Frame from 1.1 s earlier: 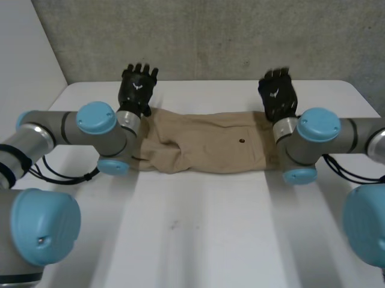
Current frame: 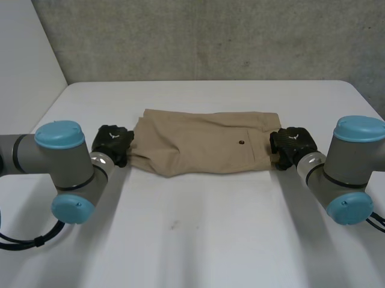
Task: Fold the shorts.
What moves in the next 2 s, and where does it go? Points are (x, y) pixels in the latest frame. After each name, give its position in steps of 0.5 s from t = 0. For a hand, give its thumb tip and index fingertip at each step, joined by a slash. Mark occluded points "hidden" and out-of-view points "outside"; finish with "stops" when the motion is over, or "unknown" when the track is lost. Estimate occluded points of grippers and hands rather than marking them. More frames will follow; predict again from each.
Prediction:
tan shorts: (203, 142) (200, 144) (221, 153) (242, 164) (225, 167)
left robot hand: (126, 161)/(131, 146) (117, 171)/(128, 136) (108, 148)/(112, 96) (114, 141)/(120, 85) (162, 139)/(169, 85)
right robot hand: (277, 164)/(274, 150) (279, 163)/(275, 149) (322, 169)/(316, 156) (289, 123)/(276, 108) (254, 140)/(242, 99)

